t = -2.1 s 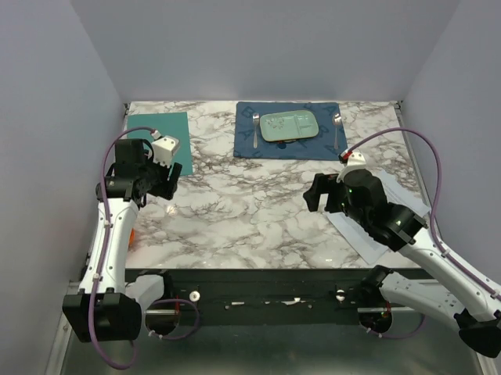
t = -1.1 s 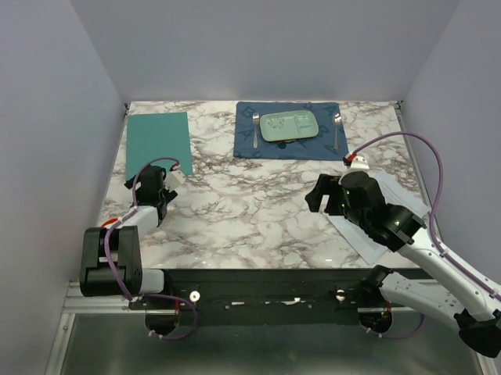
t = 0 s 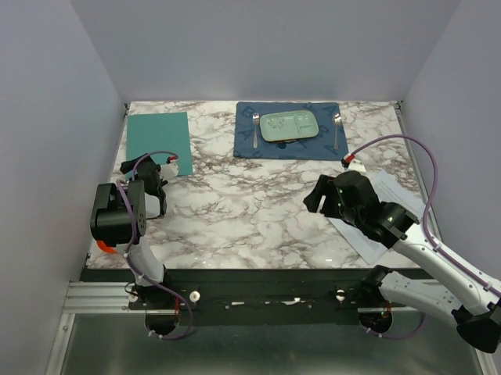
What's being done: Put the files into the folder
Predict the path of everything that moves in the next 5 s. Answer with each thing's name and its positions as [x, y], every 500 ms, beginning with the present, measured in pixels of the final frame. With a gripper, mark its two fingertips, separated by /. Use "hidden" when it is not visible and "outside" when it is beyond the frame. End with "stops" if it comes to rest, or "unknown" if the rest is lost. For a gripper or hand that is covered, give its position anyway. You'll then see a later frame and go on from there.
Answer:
teal folder: [159, 145] [159, 145] [159, 144] [159, 141] [163, 140] [171, 147] [178, 170] [177, 173] [177, 173] [192, 182] [215, 197]
robot's left gripper: [121, 164]/[134, 181] [122, 164]/[135, 181] [122, 164]/[133, 178] [131, 171]/[134, 175] [132, 169]/[132, 169] [140, 168]/[140, 168] [149, 199]/[149, 199] [149, 203]/[149, 203] [149, 205]/[149, 205] [157, 207]/[157, 207] [142, 201]/[168, 212]
robot's right gripper: [306, 199]/[324, 203] [305, 199]/[323, 203] [308, 204]/[323, 208] [310, 203]/[321, 206] [312, 203]/[320, 205] [283, 200]/[299, 203] [221, 196]/[236, 200] [208, 198]/[222, 204] [205, 199]/[212, 203] [223, 187]/[223, 187] [274, 209]/[274, 209]

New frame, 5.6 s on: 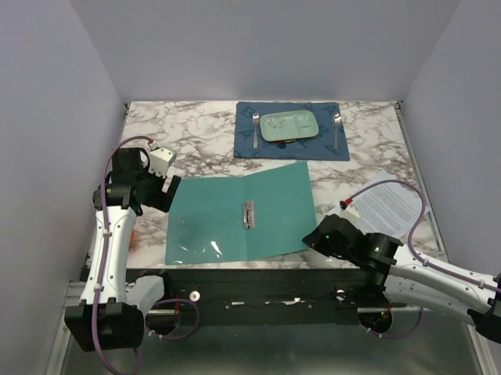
printed paper sheet: [377, 216] [377, 216] [377, 216] [377, 216] [377, 216] [377, 216] [377, 216] [377, 216] [354, 210] [320, 205] [290, 205]
printed paper sheet: [377, 216] [377, 216] [377, 216] [377, 216] [377, 216] [377, 216] [377, 216] [377, 216] [354, 210] [320, 205] [290, 205]
robot's right gripper: [304, 239]/[308, 241] [317, 230]/[331, 239] [322, 213]/[344, 220] [325, 199]/[343, 202] [323, 205]/[338, 206] [326, 212]/[340, 213] [330, 213]/[339, 213] [335, 215]/[335, 215] [324, 212]/[324, 212] [276, 221]/[276, 221] [258, 218]/[275, 211]

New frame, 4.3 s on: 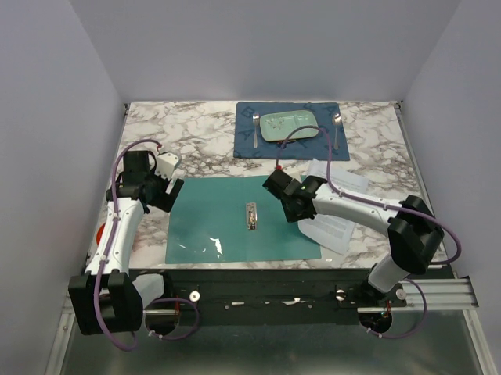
printed paper sheet: [333, 205] [304, 205] [290, 206] [290, 206] [290, 206] [286, 207] [285, 207] [286, 207] [286, 207] [286, 207] [281, 207]
printed paper sheet: [333, 205] [304, 205] [290, 206] [290, 206] [290, 206] [286, 207] stops
robot's left gripper: [147, 189]/[171, 201] [146, 190]/[170, 202] [154, 193]/[176, 206] [188, 191]/[205, 208] [203, 186]/[219, 204] [209, 183]/[223, 202] [213, 184]/[228, 203] [214, 183]/[230, 202] [215, 183]/[230, 202] [220, 178]/[236, 197] [227, 181]/[242, 200]
robot's right gripper: [296, 216]/[296, 216] [258, 227]/[267, 223] [298, 182]/[316, 183] [311, 194]/[327, 196] [313, 197]/[323, 199] [316, 201]/[316, 201] [314, 193]/[314, 193] [310, 194]/[319, 196] [310, 198]/[318, 200] [310, 200]/[317, 202] [306, 199]/[312, 201]

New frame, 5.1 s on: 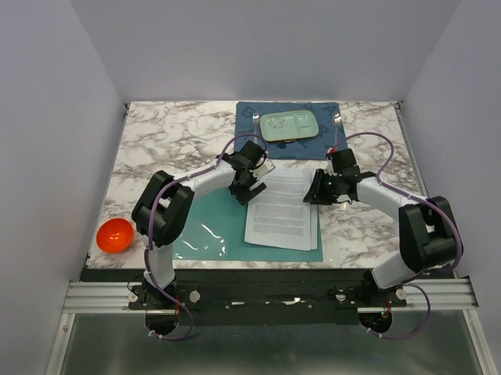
printed paper sheet: [279, 207] [278, 207] [277, 207] [274, 199] [255, 192] [245, 203] [235, 204] [226, 206] [218, 208] [213, 210] [208, 213]
robot's left gripper: [227, 181]/[242, 200] [218, 177]/[234, 196] [201, 185]/[217, 203] [167, 164]/[189, 178] [149, 196]/[170, 209] [146, 202]/[166, 217] [139, 210]/[159, 225] [141, 214]/[161, 229] stops
robot's right gripper: [305, 199]/[310, 201] [304, 205]/[310, 207] [304, 205]/[304, 205] [297, 186]/[297, 186] [266, 186]/[266, 186] [258, 190]/[258, 190] [254, 189]/[254, 189] [248, 186]/[248, 186] [238, 198]/[238, 198] [231, 198]/[231, 198] [228, 207]/[228, 207]

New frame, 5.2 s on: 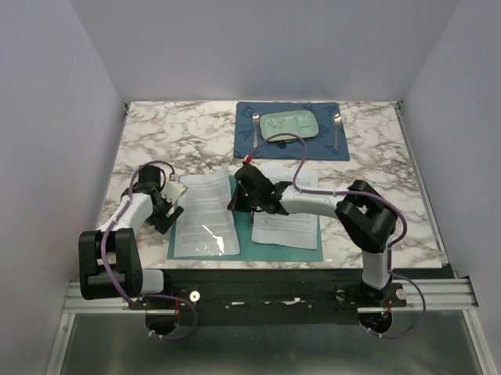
robot's left gripper: [142, 214]/[162, 229] [143, 216]/[163, 231] [143, 216]/[163, 231] [143, 214]/[162, 230] [143, 215]/[162, 230] [140, 201]/[161, 216] [161, 186]/[181, 202] [182, 190]/[200, 207] [186, 185]/[204, 202] [218, 187]/[234, 206] [230, 194]/[244, 212]
robot's right gripper: [229, 207]/[229, 207] [233, 212]/[235, 213] [233, 214]/[233, 214] [235, 212]/[235, 212] [230, 220]/[230, 220] [229, 219]/[242, 221] [244, 220]/[255, 221] [259, 233]/[268, 234] [259, 228]/[266, 229] [275, 205]/[286, 208] [298, 204]/[307, 208]

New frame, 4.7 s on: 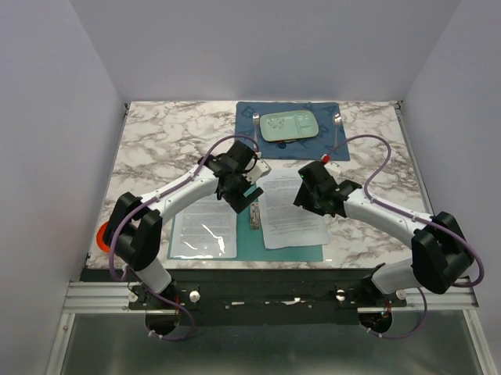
printed paper sheet: [205, 216] [205, 216] [206, 216] [205, 213] [204, 206] stops
robot's left gripper: [225, 190]/[241, 209] [231, 198]/[244, 214] [233, 207]/[245, 219] [233, 203]/[246, 214] [233, 199]/[246, 209] [239, 203]/[240, 204] [236, 216]/[245, 223] [240, 218]/[244, 221] stops
robot's right gripper: [296, 202]/[309, 207] [289, 207]/[296, 210] [260, 222]/[261, 222] [255, 226]/[255, 226] [256, 222]/[256, 222] stops

